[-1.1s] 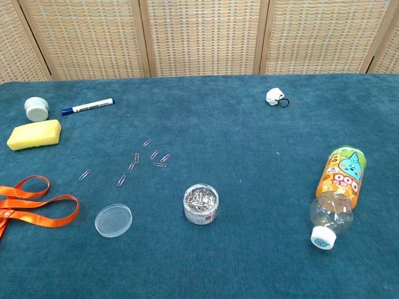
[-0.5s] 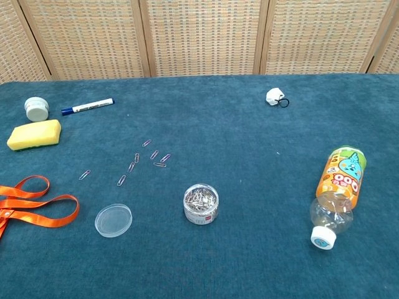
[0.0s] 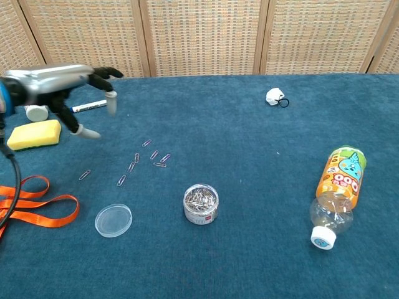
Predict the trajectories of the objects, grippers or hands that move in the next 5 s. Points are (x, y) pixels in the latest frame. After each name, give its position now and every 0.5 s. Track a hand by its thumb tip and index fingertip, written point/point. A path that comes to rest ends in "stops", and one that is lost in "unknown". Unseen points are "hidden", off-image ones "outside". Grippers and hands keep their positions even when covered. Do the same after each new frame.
silver paper clip: (160, 165) (160, 165) (160, 165) (160, 165) (160, 165) (160, 165) (156, 167) (158, 151) (171, 155) (190, 189) (195, 199)
robot hand: (99, 136)/(112, 114) (139, 149)/(148, 137) (146, 162)/(153, 152) (153, 165)/(159, 157) (160, 167)/(165, 162) (159, 166)/(162, 164) (156, 168)/(158, 165) (158, 153)/(158, 150) (170, 156)/(171, 153) (188, 189)/(190, 186) (190, 202)/(234, 146)

